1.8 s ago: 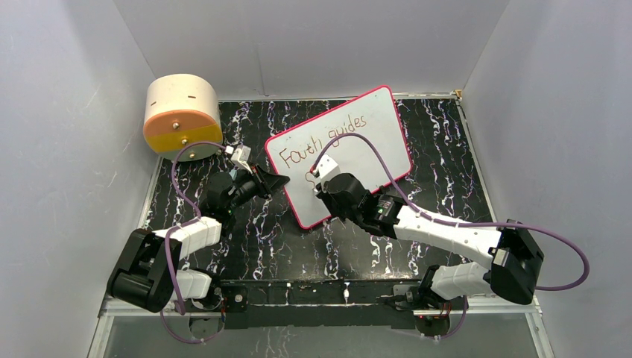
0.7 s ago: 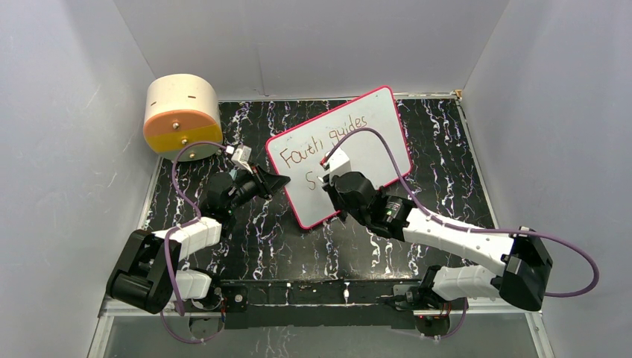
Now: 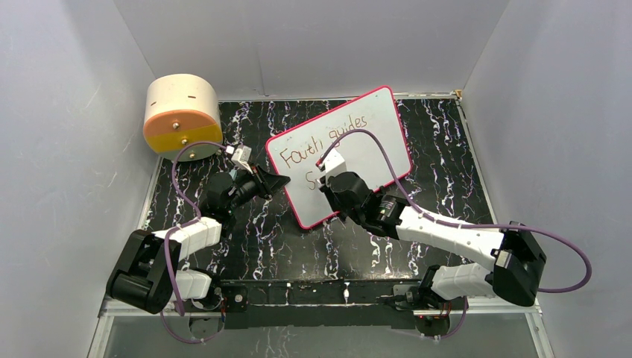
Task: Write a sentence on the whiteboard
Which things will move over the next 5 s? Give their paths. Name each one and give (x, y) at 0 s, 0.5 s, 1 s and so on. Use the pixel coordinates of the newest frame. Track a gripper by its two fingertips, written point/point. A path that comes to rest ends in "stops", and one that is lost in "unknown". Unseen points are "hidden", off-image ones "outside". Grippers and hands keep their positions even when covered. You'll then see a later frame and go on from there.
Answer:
white marker pen: (327, 192) (331, 189) (330, 184) (328, 182) (329, 185) (331, 186) (333, 187) (335, 185) (336, 183) stops
robot's right gripper: (327, 188)/(329, 187) (332, 185)/(334, 184) (330, 184)/(332, 183) (328, 181)/(330, 180) (329, 184)/(331, 183) (331, 191)/(333, 190) (335, 190)/(337, 189) (339, 181)/(341, 180) (335, 183)/(337, 182) (338, 182)/(340, 181) (340, 180)/(342, 179)

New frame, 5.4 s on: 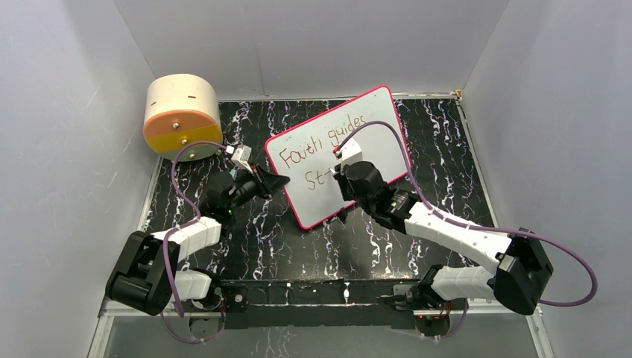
robot's right gripper: (340, 178)/(342, 177) (337, 177)/(338, 176) (336, 181)/(338, 180) (339, 186)/(340, 185) (344, 185)/(346, 184) (346, 178)/(347, 177) (344, 175)/(346, 174) (345, 180)/(347, 179) (350, 192)/(351, 192) (348, 182)/(350, 181) (345, 176)/(347, 176)

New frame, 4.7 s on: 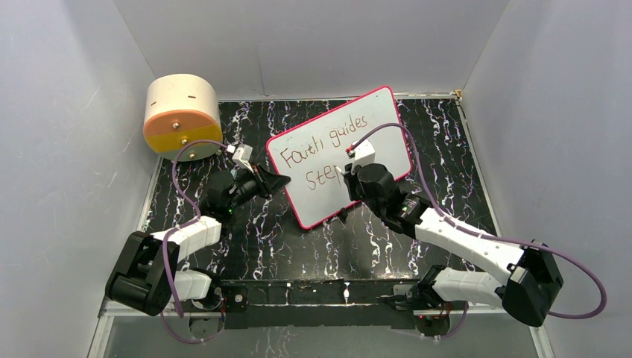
white marker pen: (346, 177) (344, 176) (347, 172) (351, 175) (351, 182) (353, 183) (361, 180) (360, 177) (357, 172) stops
robot's right gripper: (346, 177)/(348, 176) (345, 176)/(347, 175) (347, 172)/(349, 171) (350, 175)/(352, 175) (350, 183)/(352, 182) (351, 183)/(353, 182) (364, 181)/(366, 180) (359, 175)/(361, 174) (356, 171)/(358, 170) stops

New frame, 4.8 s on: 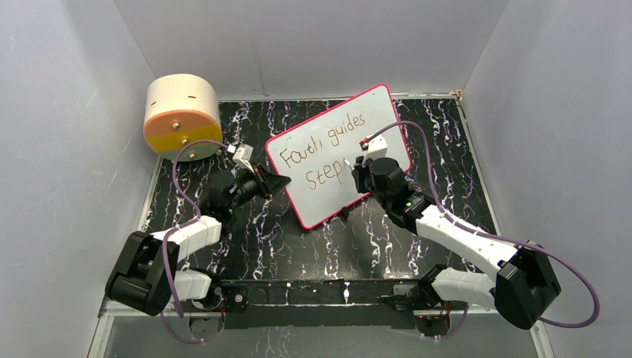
white marker pen: (354, 171) (351, 172) (354, 176) (357, 180) (356, 182) (364, 178) (362, 178) (364, 177) (369, 176) (377, 177) (385, 178)
robot's left gripper: (289, 177)/(290, 178) (289, 177)/(290, 178) (289, 177)/(290, 178) (289, 177)/(290, 178) (289, 177)/(290, 178) (289, 177)/(290, 178) (289, 177)/(290, 178) (289, 177)/(290, 178) (289, 177)/(291, 177) (280, 172)/(289, 172) (241, 175)/(260, 170)
robot's right gripper: (354, 170)/(355, 170) (350, 170)/(352, 170) (353, 175)/(355, 174) (357, 180)/(359, 179) (355, 181)/(357, 180) (364, 177)/(366, 177) (362, 176)/(364, 175) (362, 178)/(364, 177) (370, 175)/(372, 175) (377, 177)/(379, 177) (386, 177)/(388, 176)

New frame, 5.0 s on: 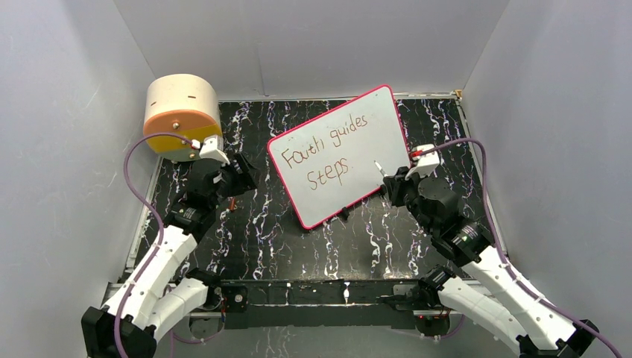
white marker pen: (385, 178) (388, 177) (389, 176) (389, 176) (389, 176) (389, 176) (386, 177) (376, 179) (355, 180) (338, 175) (328, 171)
red marker cap: (233, 205) (233, 205) (233, 205) (233, 206) (232, 207) (232, 207) (232, 206) (236, 201) (238, 176) (253, 161) (273, 151)
robot's left gripper: (240, 175)/(260, 170) (226, 196)/(246, 191) (225, 202)/(236, 201) (227, 204)/(235, 203) (230, 205)/(235, 204) (229, 205)/(234, 204) (231, 205)/(234, 204) (234, 200)/(237, 199) (235, 170)/(237, 169) (252, 160)/(254, 159) (274, 146)/(275, 145)
robot's right gripper: (386, 177)/(389, 176) (390, 176)/(392, 175) (390, 176)/(392, 175) (390, 176)/(392, 175) (390, 176)/(392, 176) (390, 176)/(392, 176) (387, 177)/(389, 176) (375, 178)/(377, 177) (353, 177)/(355, 176) (337, 175)/(338, 174) (326, 171)/(327, 169)

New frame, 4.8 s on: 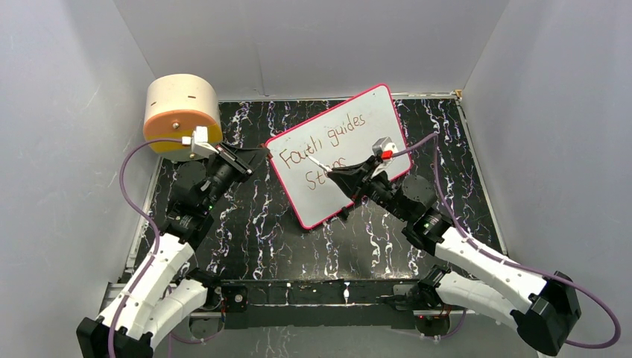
red marker cap: (267, 151) (284, 150) (291, 149) (291, 148) (293, 148) (298, 151) stops
robot's left gripper: (266, 149)/(267, 148) (290, 148)/(291, 147) (290, 147)/(291, 145) (291, 146)/(292, 145) (293, 147)/(294, 145) (299, 150)/(299, 148) (303, 150)/(304, 149) (295, 157)/(299, 154) (293, 154)/(302, 147) (299, 149)/(302, 146) (304, 147)/(305, 146)
robot's right gripper: (329, 171)/(330, 169) (324, 173)/(325, 172) (323, 171)/(324, 169) (321, 173)/(322, 171) (321, 173)/(322, 171) stops

